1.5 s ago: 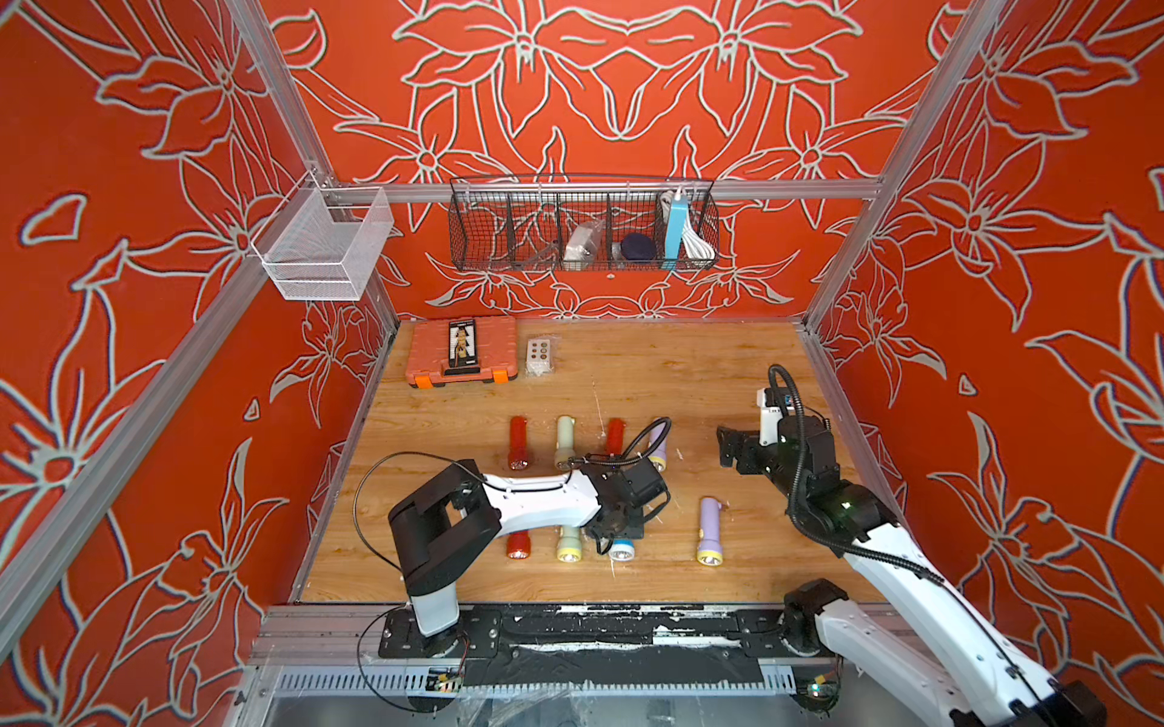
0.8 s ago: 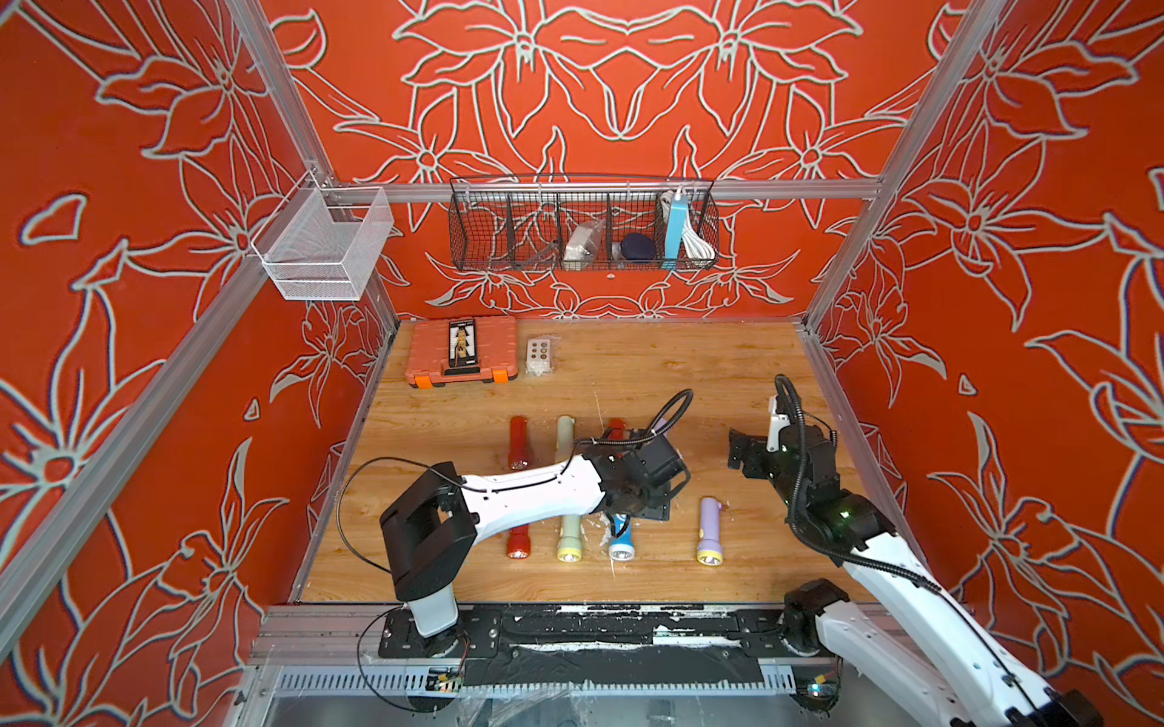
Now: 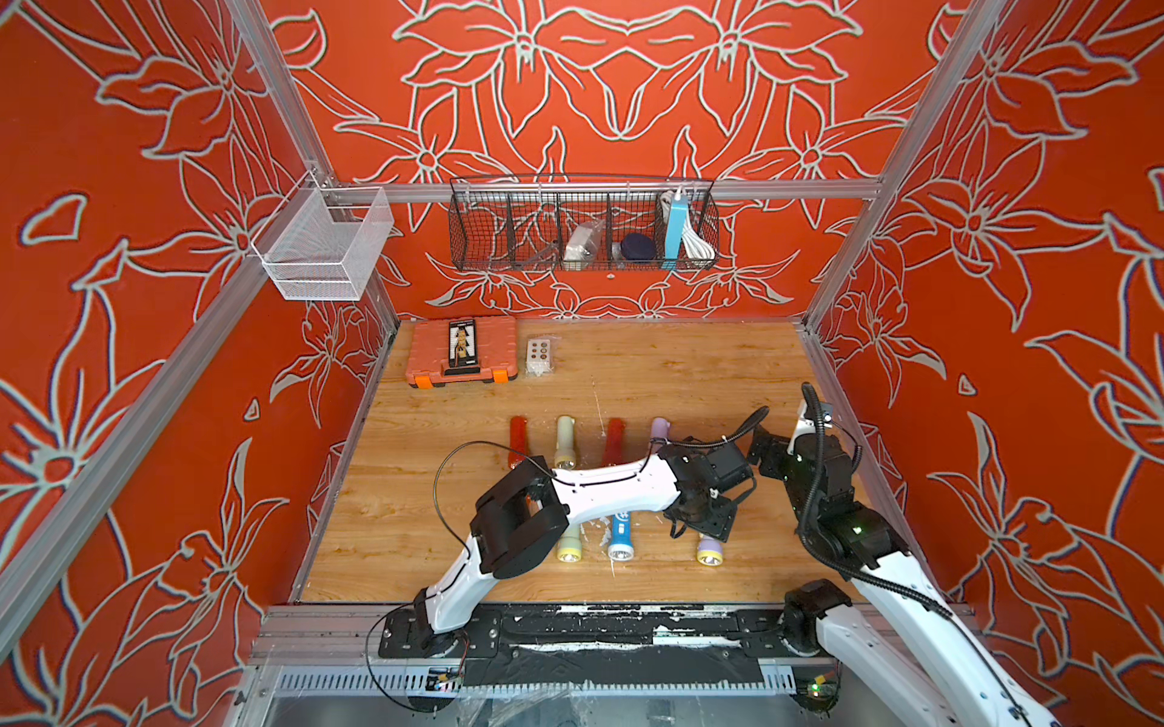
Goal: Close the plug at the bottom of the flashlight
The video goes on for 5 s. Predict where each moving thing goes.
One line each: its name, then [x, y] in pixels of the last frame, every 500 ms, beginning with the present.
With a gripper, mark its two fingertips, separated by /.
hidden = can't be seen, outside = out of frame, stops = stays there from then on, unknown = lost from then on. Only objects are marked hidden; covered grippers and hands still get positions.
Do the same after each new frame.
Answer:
large purple flashlight: [709, 531] [706, 529] [703, 527] [688, 512] [656, 474] [615, 444] [595, 451] [594, 463] stops
robot's left gripper: [690, 516]/[724, 530] [690, 521]/[723, 537] [695, 525]/[709, 533] [687, 513]/[702, 520] [648, 460]/[663, 466] [605, 422]/[619, 430] [600, 447]/[609, 460] [602, 450]/[609, 467] [604, 455]/[610, 472] stops
robot's right gripper: [758, 426]/[811, 439] [765, 426]/[817, 441] [767, 426]/[819, 441] [771, 424]/[824, 441] [738, 396]/[787, 407] [686, 376]/[724, 375] [655, 389]/[671, 374] [628, 431]/[625, 405] [622, 454]/[611, 430] [614, 451]/[605, 433] [609, 459]/[602, 444]

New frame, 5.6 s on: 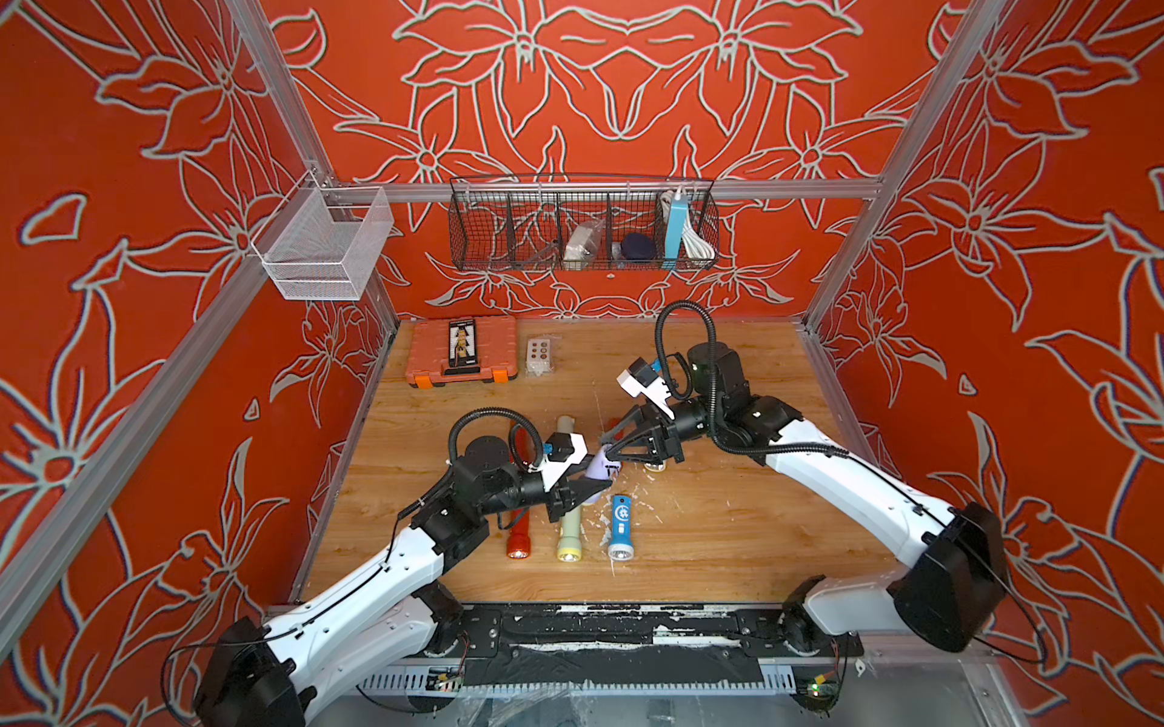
robot's right gripper: [608, 458]/[602, 446] [607, 459]/[603, 449] [602, 457]/[601, 453] [596, 475]/[595, 474] [605, 467]/[604, 466] [617, 449]/[616, 430] [606, 453]/[602, 428] [606, 464]/[600, 441] [602, 460]/[599, 452] [596, 460]/[595, 459] [593, 415]/[593, 414]

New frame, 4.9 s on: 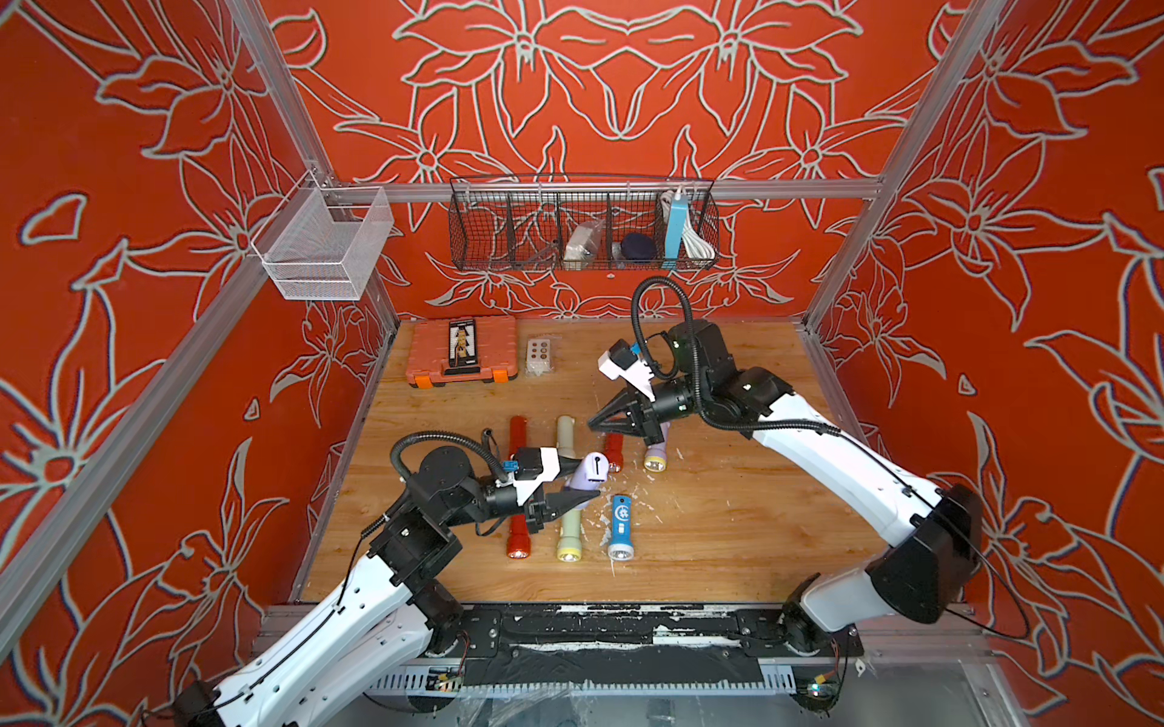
large purple flashlight: [580, 480] [586, 476] [616, 463] [648, 480] [662, 515] [669, 529] stops
robot's left gripper: [595, 469]/[599, 490] [598, 466]/[602, 486] [621, 447]/[631, 460] [639, 469]/[654, 472] [654, 510]/[670, 512] [659, 523]/[675, 525] [650, 527]/[684, 529] [647, 503]/[683, 505] [568, 439]/[606, 436] [461, 412]/[503, 402] [451, 426]/[490, 420]
robot's right gripper: [591, 427]/[591, 425] [618, 405]/[620, 403] [695, 424]/[726, 414] [733, 431]/[774, 432] [739, 435]/[780, 437] [744, 437]/[784, 441] [746, 436]/[787, 441] [765, 415]/[807, 423] [763, 423]/[803, 429] [765, 428]/[805, 434] [751, 425]/[798, 429]

